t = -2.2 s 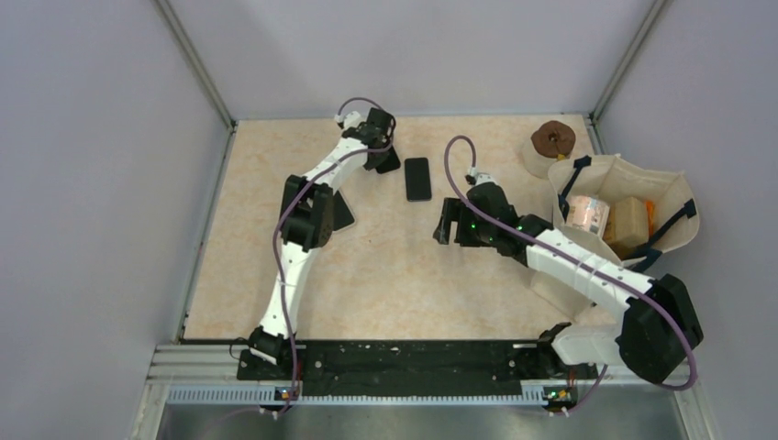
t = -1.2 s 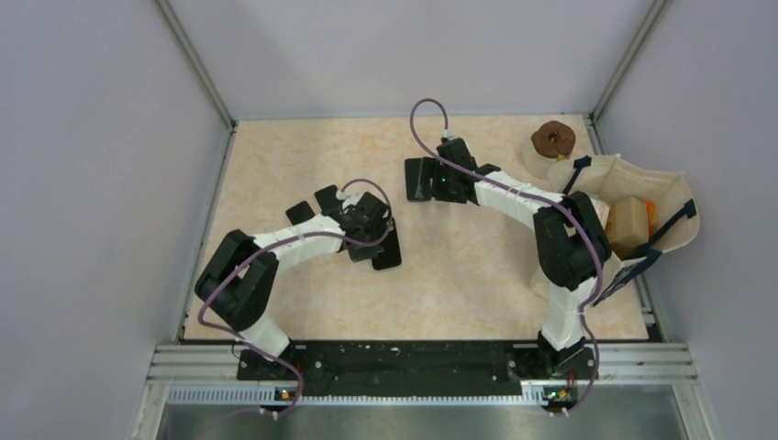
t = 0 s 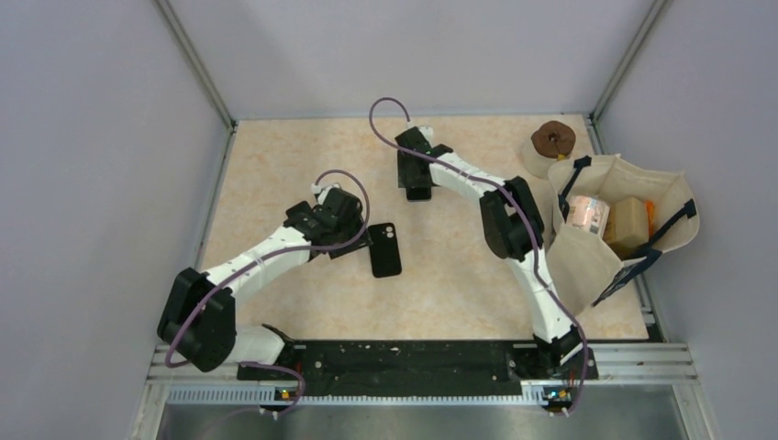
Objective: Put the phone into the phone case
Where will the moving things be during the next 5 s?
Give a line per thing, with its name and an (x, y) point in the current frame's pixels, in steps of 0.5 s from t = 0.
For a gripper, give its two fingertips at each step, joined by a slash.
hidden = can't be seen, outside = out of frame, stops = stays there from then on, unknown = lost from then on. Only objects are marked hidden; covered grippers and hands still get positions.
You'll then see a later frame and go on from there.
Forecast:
black phone: (417, 179) (434, 212) (450, 246) (437, 250) (411, 253) (405, 254) (403, 257) stops
black phone case: (384, 249) (385, 249) (392, 251) (404, 261) stops
robot's left gripper: (350, 250)/(369, 242) (357, 258)/(373, 253) (379, 254)/(379, 254) (383, 265)/(393, 263) (354, 268)/(365, 264) (354, 270)/(365, 266) (369, 267)/(377, 264) (382, 259)/(384, 258) (384, 258)/(385, 258) (374, 267)/(376, 267) (389, 295)/(389, 295)
robot's right gripper: (407, 187)/(429, 186) (426, 225)/(449, 223) (441, 252)/(464, 252) (425, 257)/(449, 255) (397, 259)/(421, 255) (392, 260)/(417, 256) (390, 257)/(419, 253) (400, 248)/(419, 246) (405, 270)/(415, 268) (406, 220)/(420, 219) (408, 222)/(416, 221)

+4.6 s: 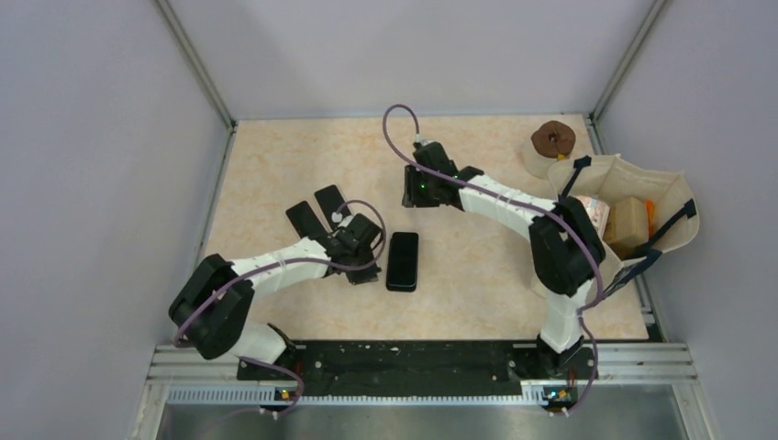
black phone: (402, 261) (402, 261) (402, 261) (402, 262) (402, 264) (402, 264) (407, 266) (419, 274) (429, 281) stops
black phone case: (402, 263) (402, 263) (402, 263) (402, 263) (402, 264) (402, 264) (407, 266) (419, 274) (429, 281) stops
robot's left gripper: (376, 278)/(376, 278) (391, 297)/(391, 297) (392, 293)/(392, 293) (386, 291)/(386, 291) (376, 253)/(376, 253) (381, 247)/(381, 247) (390, 240)/(390, 240) (435, 251)/(435, 251) (402, 252)/(406, 251) (389, 277)/(393, 276) (394, 276)/(398, 275)
robot's right gripper: (403, 203)/(414, 203) (408, 223)/(416, 222) (402, 234)/(410, 233) (404, 258)/(417, 256) (413, 273)/(424, 271) (415, 281)/(416, 281) (432, 253)/(440, 254) (455, 240)/(465, 241) (451, 268)/(462, 268) (457, 275)/(464, 275) (459, 276)/(460, 276)

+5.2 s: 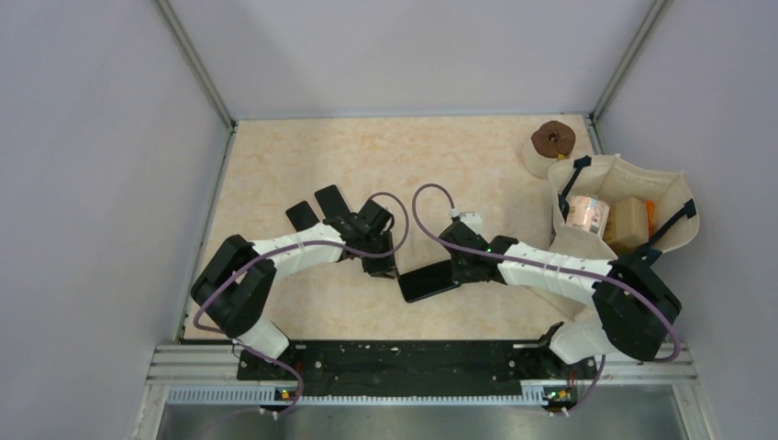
black phone: (429, 281) (429, 281) (429, 281) (429, 281) (422, 284) (412, 288) (412, 288) (412, 288) (412, 288) (411, 278) (411, 277)
black phone case: (429, 281) (429, 281) (429, 281) (429, 281) (422, 284) (412, 288) (412, 288) (412, 288) (412, 288) (411, 278) (411, 277)
robot's left gripper: (395, 276)/(398, 276) (395, 278)/(399, 277) (395, 287)/(398, 286) (393, 287)/(397, 286) (391, 283)/(395, 282) (403, 246)/(408, 245) (382, 287)/(386, 287) (392, 305)/(392, 305) (391, 302)/(391, 302) (386, 285)/(386, 285) (374, 263)/(376, 263)
robot's right gripper: (458, 277)/(459, 277) (458, 278)/(458, 278) (443, 270)/(465, 269) (441, 279)/(461, 279) (433, 287)/(455, 286) (417, 296)/(443, 294) (424, 264)/(442, 263) (418, 266)/(426, 265) (421, 273)/(428, 272) (427, 279)/(435, 279) (437, 271)/(448, 271)

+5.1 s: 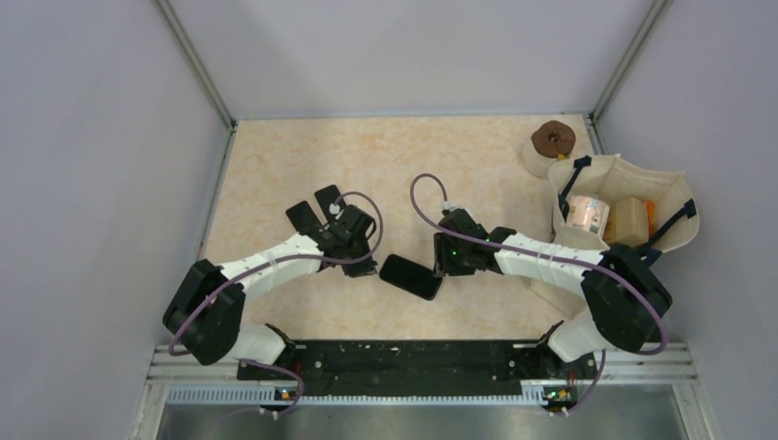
robot's left gripper: (372, 272)/(375, 271) (380, 282)/(383, 281) (390, 287)/(392, 287) (390, 287)/(393, 285) (386, 283)/(394, 280) (386, 278)/(397, 274) (389, 280)/(400, 277) (396, 284)/(407, 281) stops
robot's right gripper: (435, 272)/(449, 271) (432, 277)/(450, 275) (419, 277)/(444, 272) (414, 279)/(439, 275) (415, 290)/(440, 289) (426, 289)/(446, 289) (435, 284)/(443, 284) stops

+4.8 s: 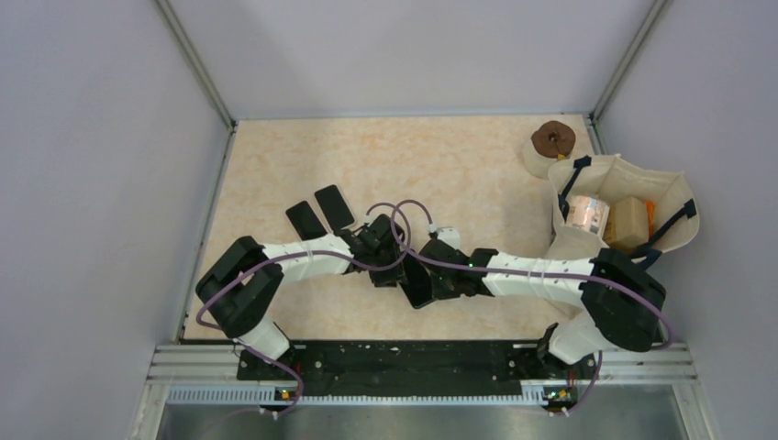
robot's left gripper: (396, 284)/(407, 282) (396, 284)/(407, 281) (395, 285)/(406, 282) (394, 284)/(405, 281) (391, 280)/(402, 277) (380, 273)/(403, 265) (399, 266)/(430, 254) (398, 278)/(430, 265) (395, 282)/(425, 268) (395, 285)/(425, 272) (401, 265)/(410, 261)
robot's right gripper: (435, 292)/(438, 291) (435, 282)/(444, 281) (434, 291)/(439, 291) (435, 294)/(440, 293) (434, 293)/(439, 293) (430, 266)/(451, 268) (450, 241)/(475, 245) (454, 252)/(479, 255) (454, 257)/(480, 260) stops

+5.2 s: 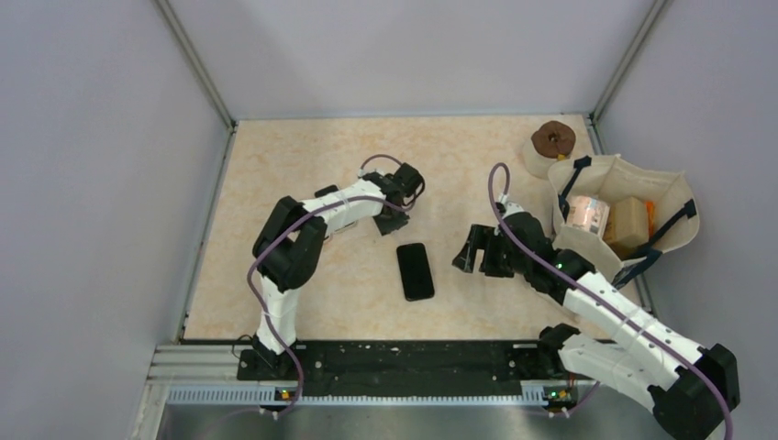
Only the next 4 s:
black phone: (415, 271) (415, 271) (415, 271) (415, 270) (397, 237) (374, 196) (373, 194) hidden hidden
black phone case: (415, 271) (415, 271) (415, 271) (415, 270) (397, 237) (374, 196) (373, 194) hidden hidden
robot's left gripper: (389, 232)/(396, 229) (397, 252)/(428, 245) (398, 273)/(431, 269) (402, 273)/(428, 269) (380, 237)/(405, 231) (361, 199)/(383, 190) (357, 194)/(385, 184) (355, 193)/(387, 184) (359, 223)/(393, 218)
robot's right gripper: (455, 260)/(480, 263) (459, 255)/(487, 258) (463, 256)/(491, 259) (463, 257)/(492, 261) (462, 258)/(490, 262) (458, 253)/(486, 257) (457, 254)/(485, 258) (451, 242)/(481, 246) (449, 239)/(478, 244)

